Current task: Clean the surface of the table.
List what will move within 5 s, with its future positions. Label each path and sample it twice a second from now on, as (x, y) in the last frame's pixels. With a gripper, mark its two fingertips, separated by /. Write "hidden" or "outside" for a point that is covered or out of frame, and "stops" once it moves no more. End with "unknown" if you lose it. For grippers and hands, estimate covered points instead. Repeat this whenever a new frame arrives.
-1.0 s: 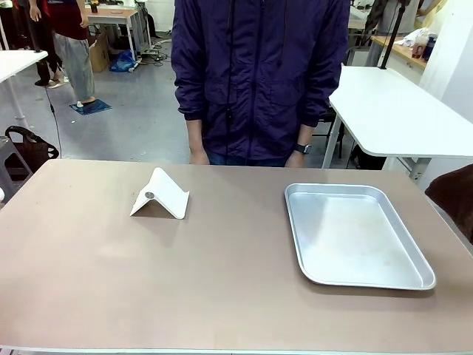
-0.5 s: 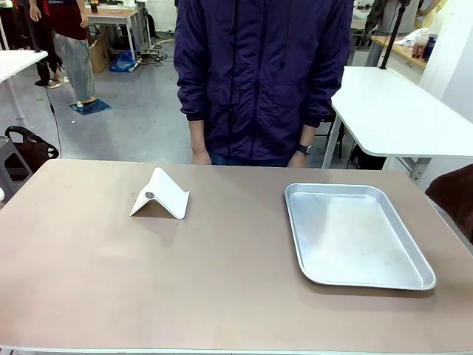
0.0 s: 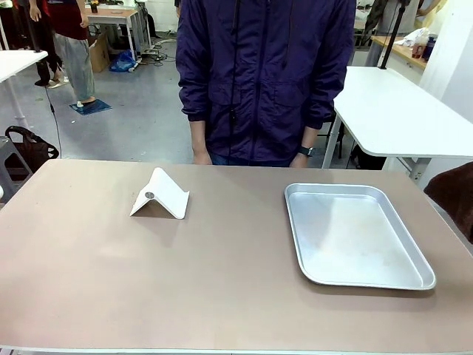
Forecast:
pink lint roller with black handle: hidden (46, 136) (96, 154) (148, 176) (161, 177) (166, 177) (165, 180) (167, 184) (170, 181) (168, 182) (168, 184)
dark brown cloth: (458, 199) (383, 168) (311, 182) (262, 208) (253, 215) (252, 216) (249, 217) (244, 223) (240, 224) stops
robot's left gripper: outside outside (79, 147)/(75, 154) (124, 166)/(118, 169) (147, 165)/(141, 168) (150, 163)/(144, 166) (149, 169)/(143, 171) (154, 174)/(148, 176) (159, 168)/(153, 170) (158, 170)/(152, 172) (157, 174)/(151, 176)
robot's right gripper: outside (406, 143)/(408, 139) (293, 150)/(293, 147) (261, 188)/(260, 186) (250, 198)/(249, 195) (251, 198)/(250, 195) (248, 200)/(247, 198) (241, 209)/(240, 207) (236, 209)/(235, 207) (239, 208)/(239, 205) (240, 209)/(239, 207)

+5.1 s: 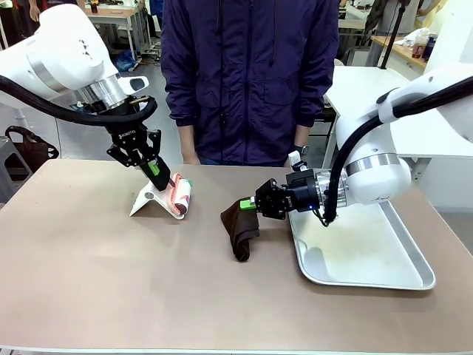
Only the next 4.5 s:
robot's left gripper: (157, 175)/(151, 177) (165, 169)/(138, 177) (161, 170)/(137, 177) (152, 163)/(120, 173) (131, 157)/(100, 172) (49, 187)/(39, 212) (0, 181)/(4, 214) (8, 164)/(24, 198) (15, 162)/(31, 197) (13, 161)/(29, 196)
robot's right gripper: (241, 209)/(240, 207) (249, 216)/(241, 198) (252, 222)/(239, 202) (256, 223)/(236, 210) (273, 216)/(247, 208) (303, 207)/(283, 184) (365, 188)/(370, 149) (419, 215)/(438, 176) (419, 226)/(436, 189) (419, 225)/(437, 188)

